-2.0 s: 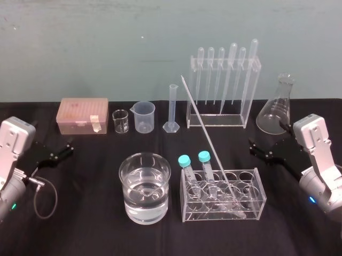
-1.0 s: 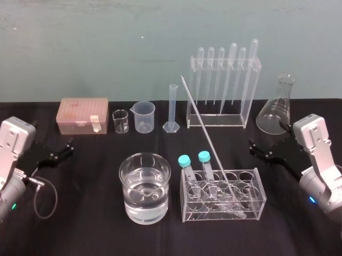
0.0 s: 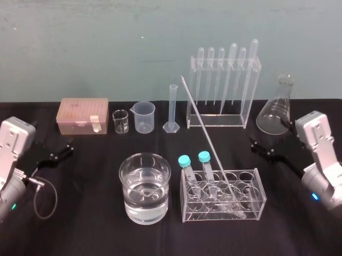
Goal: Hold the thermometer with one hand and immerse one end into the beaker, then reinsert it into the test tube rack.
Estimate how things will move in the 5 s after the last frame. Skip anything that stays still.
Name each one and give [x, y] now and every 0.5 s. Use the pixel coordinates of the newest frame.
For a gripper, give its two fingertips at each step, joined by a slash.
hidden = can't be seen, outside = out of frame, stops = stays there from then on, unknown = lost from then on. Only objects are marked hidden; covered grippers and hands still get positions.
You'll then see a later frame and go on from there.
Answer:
glass thermometer: [210, 141] [210, 141] [210, 141] [210, 141] [210, 141] [210, 141] [209, 142] [209, 140] [229, 113] [246, 69] [179, 45]
robot's right gripper: [247, 134]/[275, 118] [237, 105]/[263, 92] [196, 114]/[216, 95] [173, 121]/[193, 102] [172, 121]/[191, 102] [176, 116]/[187, 105] [183, 112]/[185, 110] [185, 109]/[186, 108] [214, 82]/[215, 80] [238, 26]/[240, 25] outside

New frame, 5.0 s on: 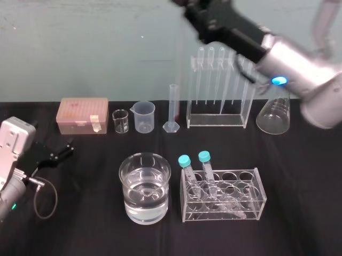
glass thermometer: [179, 45] [124, 89] [133, 130] [135, 140] [135, 139] [135, 140] [135, 141] [136, 142] stops
robot's right gripper: outside [101, 59]/[103, 57] [110, 103]/[111, 101] [113, 112]/[114, 110] [113, 110]/[114, 108] [113, 111]/[114, 109] [113, 113]/[114, 111] [113, 114]/[114, 112] stops

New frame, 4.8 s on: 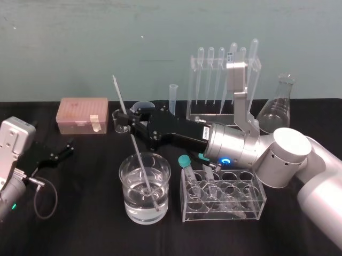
glass thermometer: [135, 143] [135, 145] [134, 145] [135, 144] [136, 144] [136, 144] [139, 118] [173, 64] [223, 57] [231, 92] [230, 115]
robot's right gripper: [112, 116]/[113, 114] [112, 118]/[113, 116] [112, 118]/[113, 116] [112, 119]/[113, 117] [113, 118]/[114, 116] [114, 117]/[115, 115] [114, 108]/[115, 106] outside [225, 21]/[227, 20] [226, 69]/[227, 67] [217, 80]/[218, 78]

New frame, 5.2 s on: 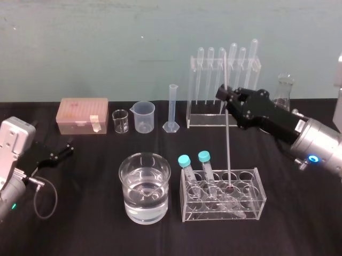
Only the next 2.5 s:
glass thermometer: [228, 121] [223, 135] [224, 140] [213, 140] stops
robot's right gripper: [214, 89]/[215, 88] [207, 108]/[208, 106] [207, 108]/[208, 107] [201, 112]/[209, 104] [197, 113]/[213, 97] [242, 114]/[269, 101]

